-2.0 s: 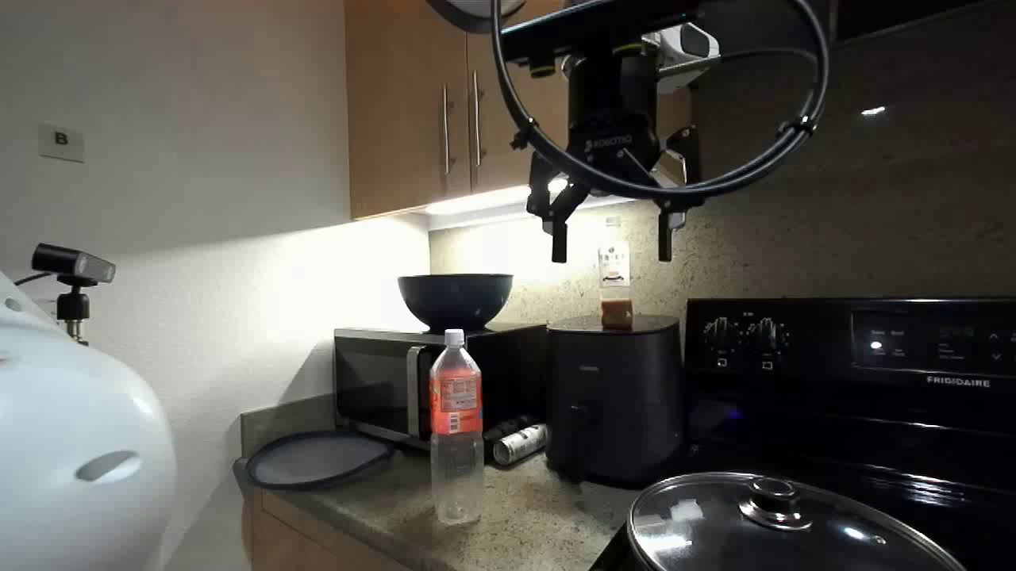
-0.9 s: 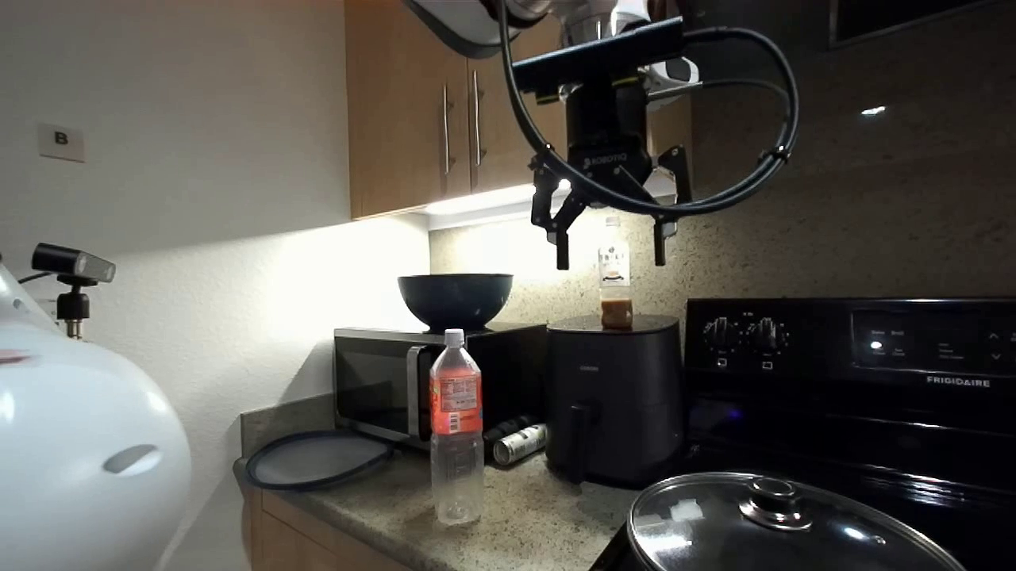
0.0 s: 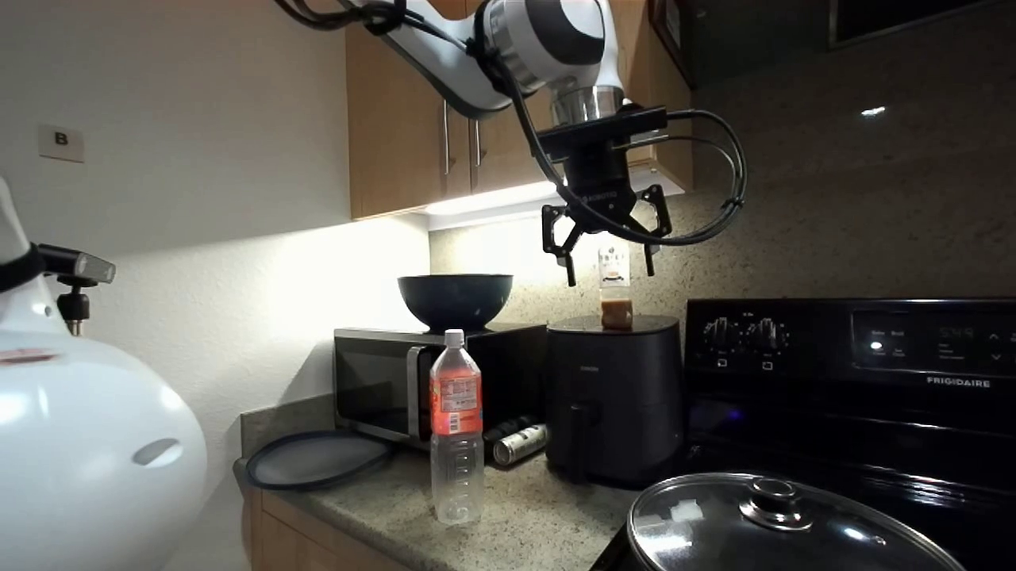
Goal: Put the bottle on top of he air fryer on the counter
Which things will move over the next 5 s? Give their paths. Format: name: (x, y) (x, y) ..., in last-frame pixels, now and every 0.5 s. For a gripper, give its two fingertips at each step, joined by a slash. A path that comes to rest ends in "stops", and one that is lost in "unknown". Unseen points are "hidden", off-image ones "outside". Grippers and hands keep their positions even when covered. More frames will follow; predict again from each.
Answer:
gripper: (650, 275)/(579, 286) (646, 282)/(588, 280) (647, 284)/(591, 282) (627, 279)/(578, 274) (625, 289)/(578, 284) (623, 271)/(578, 265) (630, 268)/(585, 264) (642, 276)/(602, 273) (644, 281)/(619, 279) (651, 282)/(626, 279) (647, 288)/(622, 283)

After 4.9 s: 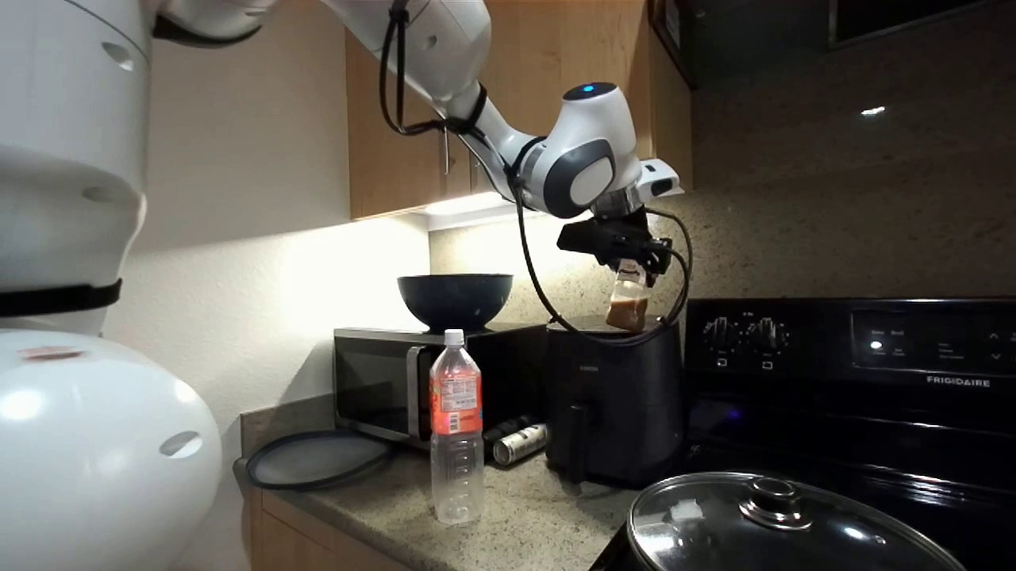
bottle of brown drink with white label: (633, 273) (625, 278) (605, 299) (622, 319) (629, 329) (592, 383) (576, 405) (579, 401) (583, 393) (589, 397) (596, 416)
gripper: (652, 285)/(626, 281) (640, 290)/(614, 283) (622, 311)/(598, 304) (637, 332)/(612, 327) (647, 339)/(622, 334) (609, 393)/(585, 385) (590, 420)/(567, 409) (592, 436)/(568, 425) (607, 413)/(584, 401) (603, 408)/(580, 396) (613, 429)/(590, 417)

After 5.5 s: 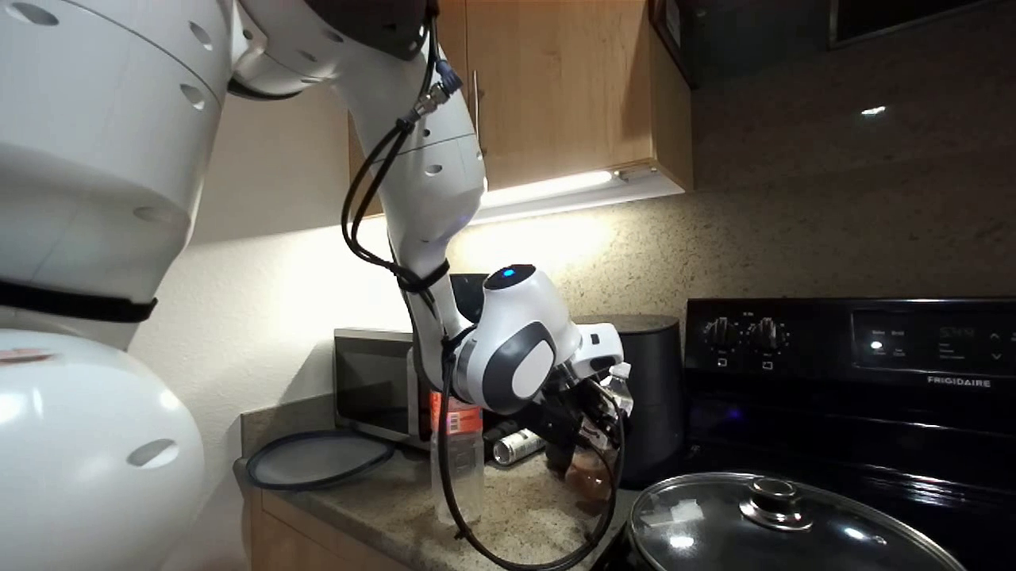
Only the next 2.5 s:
bottle of brown drink with white label: (602, 433) (599, 451) (596, 456) (589, 456) (581, 458) (581, 458)
gripper: (618, 446)/(594, 433) (618, 468)/(591, 452) (625, 464)/(584, 440) (624, 429)/(583, 411) (607, 376)/(565, 365) (604, 374)/(562, 363)

